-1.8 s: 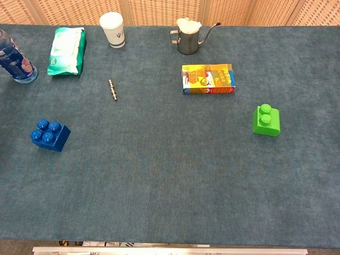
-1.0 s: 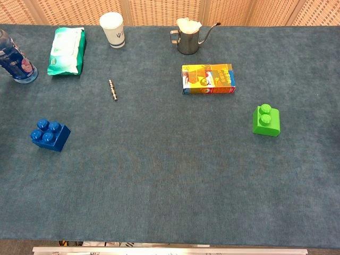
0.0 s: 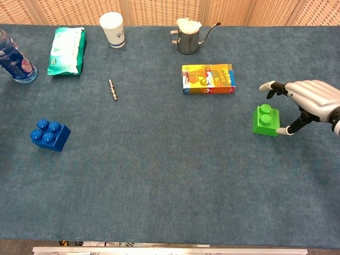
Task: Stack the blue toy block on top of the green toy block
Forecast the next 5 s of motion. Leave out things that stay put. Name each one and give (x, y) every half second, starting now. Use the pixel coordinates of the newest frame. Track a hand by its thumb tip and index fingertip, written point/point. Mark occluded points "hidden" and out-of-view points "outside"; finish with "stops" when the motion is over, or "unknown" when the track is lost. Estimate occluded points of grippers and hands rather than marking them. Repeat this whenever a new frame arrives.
green toy block: (266, 121) (266, 120) (257, 115) (218, 105) (175, 110) (157, 122) (157, 124) (157, 119) (155, 118) (156, 120) (157, 121)
right robot hand: (277, 131)/(260, 89) (267, 130)/(253, 98) (254, 126)/(240, 102) (216, 116)/(199, 98) (175, 120)/(156, 104) (158, 132)/(138, 117) (158, 134)/(139, 119) (157, 130)/(140, 113) (154, 128)/(138, 110) (155, 130)/(134, 105) (156, 132)/(129, 101)

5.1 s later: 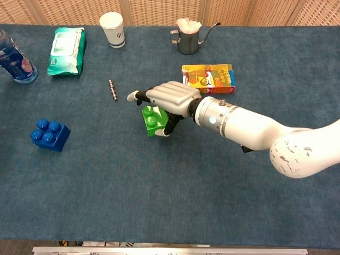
blue toy block: (51, 135) (51, 135) (51, 135) (51, 135) (51, 135) (52, 132) (49, 125) (42, 122) (37, 121) stops
left robot hand: outside outside (22, 144)/(41, 89) (37, 150)/(59, 101) (43, 147)/(59, 114) (47, 143)/(55, 117) (44, 136)/(49, 110) (37, 134)/(42, 106) (33, 133)/(37, 105) (32, 133)/(36, 105) (34, 135)/(38, 107)
right robot hand: (156, 132)/(128, 100) (177, 105)/(147, 66) (220, 81)/(194, 34) (236, 76)/(212, 29) (244, 76)/(222, 29) (242, 88)/(217, 44) (218, 104)/(188, 64) (194, 116)/(165, 80) (176, 122)/(148, 89) (169, 127)/(143, 97) (172, 136)/(145, 106)

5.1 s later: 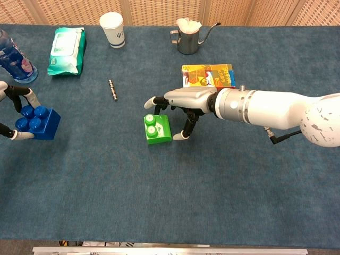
green toy block: (158, 130) (160, 136) stops
blue toy block: (38, 123) (39, 124) (48, 123) (79, 116) (97, 112) (110, 104) (134, 115) (145, 117) (146, 120) (153, 124) (158, 124)
left robot hand: (34, 135)/(39, 107) (35, 137)/(40, 109) (42, 136)/(50, 107) (72, 128)/(82, 99) (90, 123)/(99, 95) (103, 116)/(114, 87) (126, 127)/(138, 99) (138, 128)/(148, 102) (139, 131)/(149, 105) (147, 134)/(156, 108) (153, 136)/(161, 109)
right robot hand: (173, 138)/(145, 107) (181, 146)/(154, 114) (192, 108)/(165, 68) (218, 69)/(195, 22) (240, 55)/(218, 5) (251, 53)/(231, 3) (264, 52)/(244, 2) (268, 52)/(248, 3) (268, 53)/(248, 5) (268, 55)/(248, 7) (270, 55)/(250, 7)

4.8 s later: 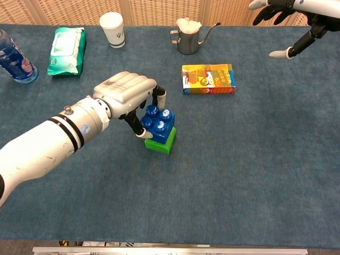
blue toy block: (158, 125) (159, 123) (159, 127) (160, 130) (161, 131) stops
left robot hand: (152, 136)/(161, 109) (154, 135)/(161, 109) (155, 138)/(162, 112) (156, 141)/(163, 115) (156, 143)/(164, 117) (156, 145)/(164, 118) (157, 145)/(164, 119) (156, 145)/(166, 119) (152, 143)/(169, 106) (144, 129)/(162, 84) (148, 125)/(165, 79)
right robot hand: (269, 55)/(249, 7) (272, 54)/(252, 7) (272, 55)/(252, 8) (273, 55)/(253, 8) (274, 54)/(255, 8) (275, 54)/(255, 8) (277, 54)/(258, 8) (278, 53)/(259, 7) (278, 52)/(260, 6) (280, 51)/(261, 5) (280, 52)/(262, 5)

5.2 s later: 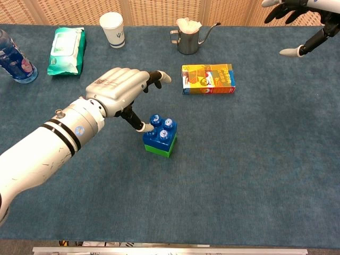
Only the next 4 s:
left robot hand: (154, 128)/(171, 81) (154, 131)/(171, 86) (156, 130)/(172, 92) (126, 102)/(137, 51) (68, 82)/(69, 30) (10, 87)/(5, 35) outside outside outside
right robot hand: (280, 53)/(262, 5) (283, 52)/(265, 4) (285, 50)/(267, 2) (302, 44)/(287, 0) (323, 43)/(311, 0) outside outside outside outside

